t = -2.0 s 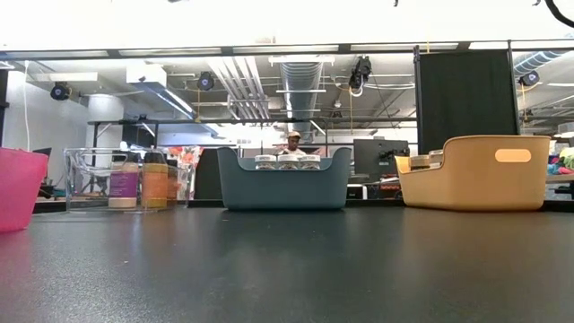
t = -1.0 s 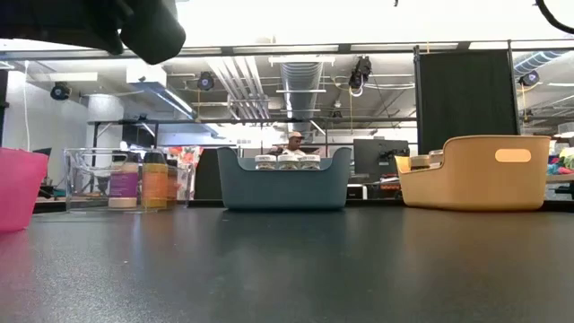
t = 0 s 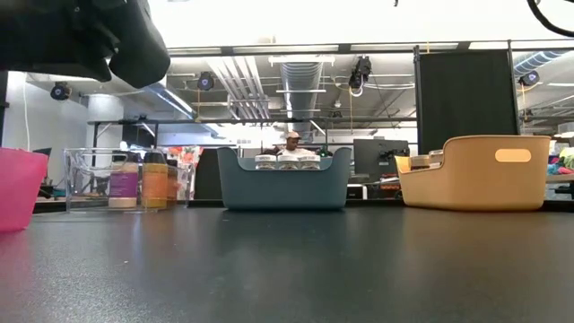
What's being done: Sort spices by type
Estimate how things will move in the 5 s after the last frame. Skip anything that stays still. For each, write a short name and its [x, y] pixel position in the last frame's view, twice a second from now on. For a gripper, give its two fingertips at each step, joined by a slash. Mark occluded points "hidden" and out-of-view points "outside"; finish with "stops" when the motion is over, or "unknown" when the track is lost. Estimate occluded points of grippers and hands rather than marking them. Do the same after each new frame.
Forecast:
clear spice jar with tan label: hidden hidden [52, 89] [214, 30] [357, 50] [422, 58] [423, 61] [413, 64] [450, 79] [487, 95] [471, 127]
right gripper: outside outside outside outside [372, 22]/[404, 34] [411, 29]/[442, 43] [412, 32]/[438, 47] [401, 35]/[422, 48] [435, 55]/[460, 64] [468, 75]/[498, 81] [451, 105]/[481, 108]

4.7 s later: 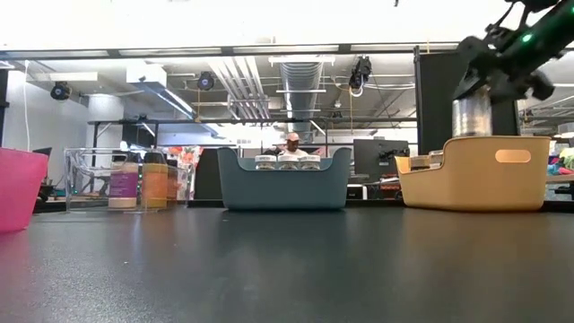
clear spice jar with tan label: [473, 120] [470, 131] [464, 142] [468, 161] [467, 167] [466, 168] [479, 154] [494, 142] [490, 164] [490, 169] [489, 172]
right gripper: [453, 98]/[483, 102] [450, 109]/[480, 112] [443, 119]/[473, 123] [448, 136]/[479, 140] [447, 140]/[479, 144] [445, 138]/[477, 143] [458, 129]/[492, 132] [476, 123]/[511, 123] [474, 142]/[508, 143] [472, 146]/[510, 147] [455, 128]/[503, 132]

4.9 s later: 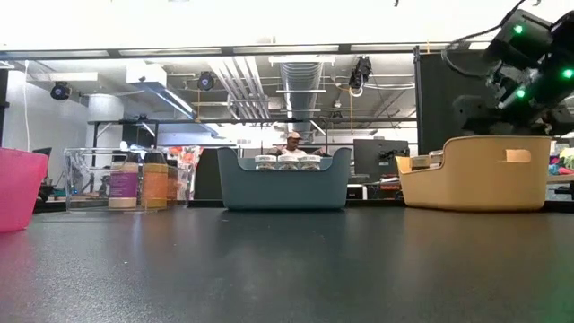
left gripper: outside outside outside outside outside [137, 34]/[135, 37] [144, 60]/[142, 63] [147, 70]/[145, 74] [149, 77]/[147, 81] [150, 83]/[148, 86] [151, 88]/[149, 92]
right gripper: [465, 139]/[519, 141] [416, 86]/[440, 96] [391, 44]/[397, 57] [405, 19]/[409, 26] [435, 3]/[438, 6] [458, 24]/[461, 27] [448, 74]/[450, 78] [444, 103]/[446, 107] [444, 103]/[446, 107] [448, 103]/[451, 106] [453, 102]/[455, 106]

